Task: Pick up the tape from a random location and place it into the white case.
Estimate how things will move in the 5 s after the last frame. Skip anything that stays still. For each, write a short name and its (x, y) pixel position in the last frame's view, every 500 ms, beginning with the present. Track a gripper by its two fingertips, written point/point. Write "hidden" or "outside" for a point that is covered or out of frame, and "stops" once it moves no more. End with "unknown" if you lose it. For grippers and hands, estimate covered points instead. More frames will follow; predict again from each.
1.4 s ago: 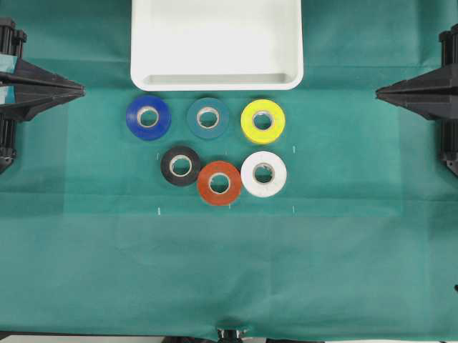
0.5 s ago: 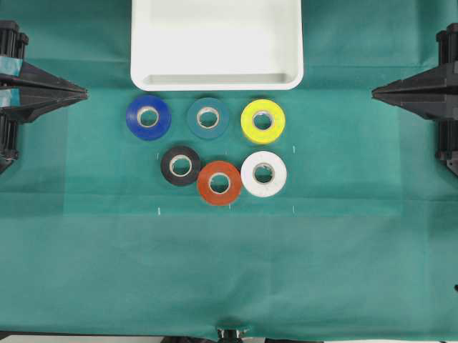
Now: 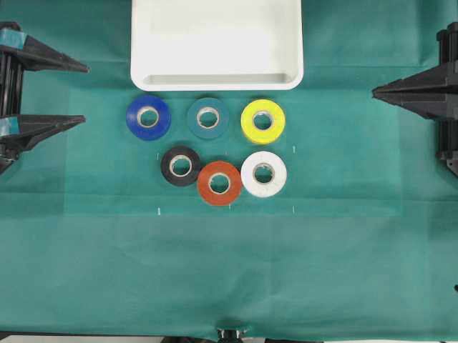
left gripper: (89, 69)/(85, 119) (89, 63)/(87, 112) (88, 56)/(88, 106) (96, 49)/(99, 99) (117, 42)/(120, 92) (164, 34)/(168, 84) (208, 28)/(213, 77) (221, 28)/(226, 77) (218, 39)/(224, 87) (210, 47)/(218, 94) (200, 50)/(210, 97)

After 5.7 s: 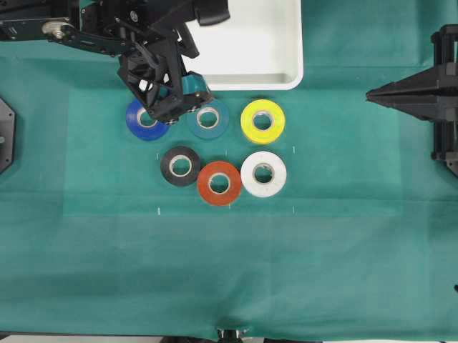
left gripper: (198, 55)/(213, 98) (198, 59)/(216, 99) (202, 66)/(221, 104) (207, 75)/(229, 111) (208, 84)/(230, 119) (206, 95)/(229, 129) (206, 100)/(229, 133) (207, 103)/(230, 135) (208, 105)/(230, 135) (214, 121)/(221, 132) (216, 125)/(223, 134)
right gripper: (366, 94)/(366, 99) (363, 95)/(363, 99) (363, 95)/(363, 100) (362, 96)/(362, 100) (361, 96)/(361, 101) (359, 97)/(359, 101) stops

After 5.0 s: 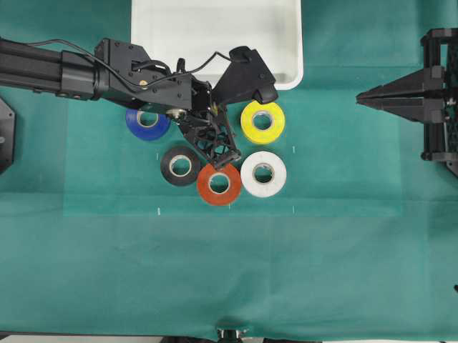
teal tape roll: (209, 120) (211, 114) (211, 100) (208, 84) (205, 79) (205, 79) (205, 74) (204, 43) hidden hidden hidden
left gripper: (216, 125)/(223, 134) (218, 120)/(225, 129) (218, 106)/(224, 115) (215, 92)/(222, 102) (213, 87)/(219, 98) (213, 88)/(219, 98) (213, 82)/(219, 93) (212, 51)/(218, 62) outside outside outside

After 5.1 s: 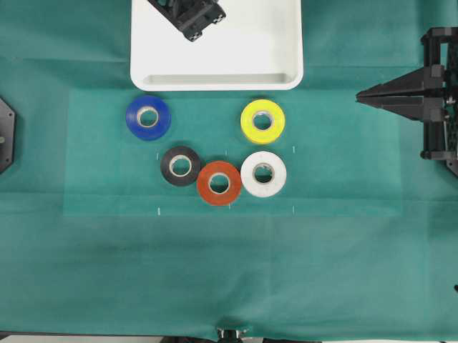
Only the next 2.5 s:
teal tape roll: hidden (200, 1) (199, 10) (199, 18) (200, 23) (200, 25)
left gripper: outside (208, 4)/(215, 14) (207, 15)/(213, 24) (206, 23)/(213, 32) (205, 22)/(216, 38) (199, 14)/(220, 41)

